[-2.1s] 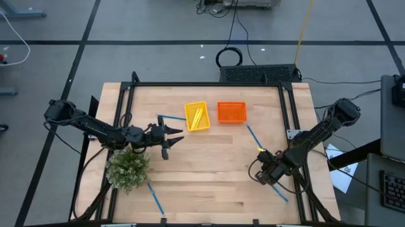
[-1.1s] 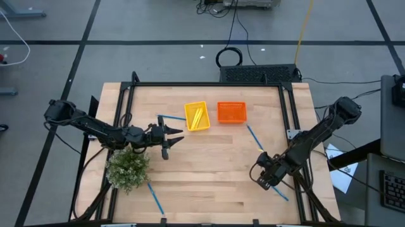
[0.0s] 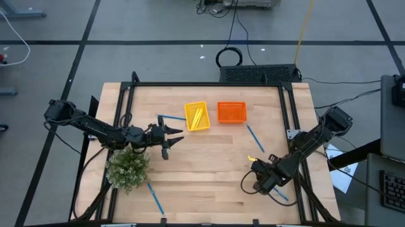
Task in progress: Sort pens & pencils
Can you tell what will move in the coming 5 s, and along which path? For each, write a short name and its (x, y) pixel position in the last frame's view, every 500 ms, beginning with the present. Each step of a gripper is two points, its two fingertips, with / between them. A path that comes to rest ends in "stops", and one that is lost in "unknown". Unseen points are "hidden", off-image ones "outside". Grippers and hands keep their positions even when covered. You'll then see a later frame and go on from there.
blue pen: (277, 190) (278, 189) (278, 188) (273, 182) (256, 167) (229, 146) (226, 144) (224, 129) (226, 106) hidden hidden
robot's right gripper: (260, 176)/(262, 173) (261, 176)/(263, 173) (263, 175)/(263, 175) (260, 173)/(260, 173) (247, 156)/(247, 156) (225, 136)/(225, 136) (227, 135)/(227, 135) (225, 126)/(225, 126) (228, 98)/(228, 98) (228, 103)/(228, 103) (228, 104)/(229, 104)

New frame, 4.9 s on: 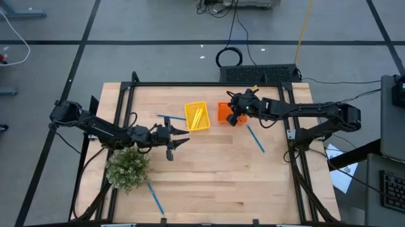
robot's left gripper: (189, 133)/(190, 139) (189, 132)/(190, 138) (189, 133)/(190, 139) (182, 130)/(183, 136) stops
robot's right gripper: (229, 104)/(229, 104) (228, 105)/(230, 103) (230, 104)/(234, 100) (231, 127)/(233, 121) (235, 128)/(236, 123) (239, 135)/(240, 131) (246, 129)/(247, 128) (247, 126)/(248, 125) (246, 124)/(250, 122) (246, 125)/(249, 123) (249, 125)/(249, 125)

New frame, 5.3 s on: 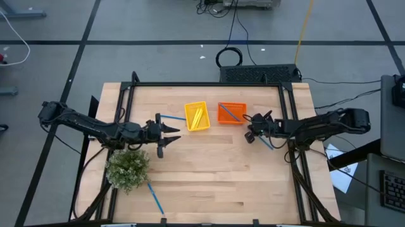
blue pen: (261, 139) (259, 140) (246, 141) (240, 139) (237, 134) (230, 120) (226, 110) stops
robot's left gripper: (180, 130)/(181, 136) (180, 131)/(181, 136) (181, 129)/(182, 135) (189, 130)/(189, 136) (189, 130)/(189, 136) (188, 130)/(189, 136) (188, 130)/(189, 136) (188, 130)/(189, 136) (188, 131)/(189, 137) (180, 129)/(181, 134) (180, 128)/(181, 134)
robot's right gripper: (248, 126)/(248, 126) (247, 126)/(247, 126) (240, 130)/(240, 130) (236, 130)/(236, 130) (236, 131)/(236, 131) (222, 107)/(222, 107) (220, 100)/(220, 100) (220, 103)/(220, 103) (220, 104)/(224, 99) (231, 127)/(233, 120) (241, 129)/(242, 122)

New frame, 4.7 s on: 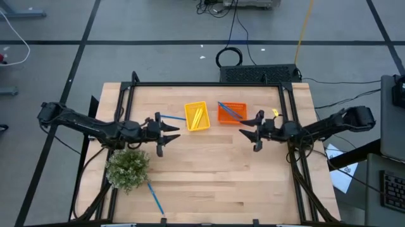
blue pen: (171, 117) (171, 117) (171, 117) (171, 117) (171, 117) (171, 117) (171, 117) (169, 115) (167, 112) (169, 105) (177, 91)
robot's left gripper: (180, 129)/(180, 135) (180, 128)/(181, 134) (163, 117)/(167, 121) (156, 115)/(159, 118) (156, 111)/(159, 115) (157, 113)/(159, 116) (156, 115)/(158, 119) (154, 120)/(154, 120) (148, 123)/(148, 123) (152, 116)/(152, 116) (170, 100)/(170, 100)

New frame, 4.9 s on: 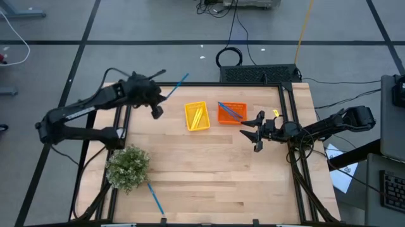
blue pen: (177, 86) (180, 107) (182, 113) (211, 122) (220, 129) (222, 132) (225, 132) (229, 132) (237, 132) (236, 129) (231, 114)
robot's left gripper: (165, 99)/(165, 99) (181, 119)/(181, 119) (183, 125)/(183, 125) (204, 132)/(204, 132) (214, 139)/(214, 139) (214, 141)/(214, 141) (215, 140)/(215, 141) (202, 132)/(203, 138) (177, 126)/(178, 132) (175, 125)/(175, 131) (175, 124)/(175, 130)
robot's right gripper: (240, 130)/(240, 123) (240, 130)/(240, 123) (240, 130)/(240, 123) (223, 136)/(223, 129) (220, 134)/(221, 126) (219, 133)/(220, 126) (219, 130)/(219, 129) (226, 130)/(226, 129) (233, 131)/(233, 130) (233, 131)/(233, 130) (227, 109)/(227, 109)

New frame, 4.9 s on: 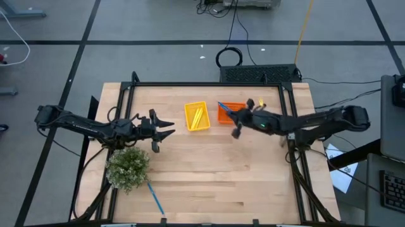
robot's left gripper: (175, 124)/(175, 130) (175, 124)/(175, 130) (175, 124)/(175, 131) (175, 124)/(175, 131) (175, 124)/(175, 131) (175, 124)/(176, 130) (189, 161)/(187, 169) (180, 204)/(175, 211) (172, 212)/(166, 217) (169, 213)/(164, 218) (168, 210)/(163, 215)
robot's right gripper: (227, 113)/(227, 112) (230, 109)/(230, 109) (232, 112)/(234, 111) (228, 119)/(231, 113) (234, 132)/(235, 124) stops

